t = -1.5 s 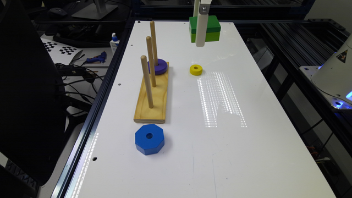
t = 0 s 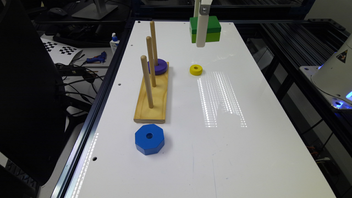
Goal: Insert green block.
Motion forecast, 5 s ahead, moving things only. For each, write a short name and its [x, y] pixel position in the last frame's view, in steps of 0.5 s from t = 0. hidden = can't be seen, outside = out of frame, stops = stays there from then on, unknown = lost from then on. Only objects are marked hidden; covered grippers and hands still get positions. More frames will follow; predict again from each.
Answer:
green rectangular block: [205, 29] [205, 29] [199, 30] [188, 32] [177, 34] [165, 34] [148, 35] [141, 36] [143, 38] [146, 41] [147, 44]
gripper: [200, 39] [200, 39] [200, 39] [193, 40] [175, 44] [168, 45] [148, 45] [145, 49] [148, 49] [149, 51] [151, 54]

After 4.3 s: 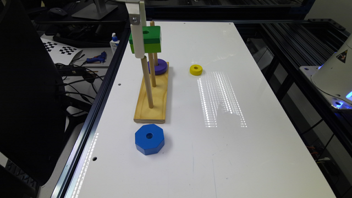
green rectangular block: [145, 40] [147, 44] [147, 45] [147, 47] [146, 47] [146, 48] [145, 48] [144, 49] [143, 51] [142, 54] [143, 58]
gripper: [149, 50] [151, 54] [151, 56] [151, 56] [151, 55] [149, 57] [149, 57] [148, 59] [146, 60] [146, 60] [146, 64]

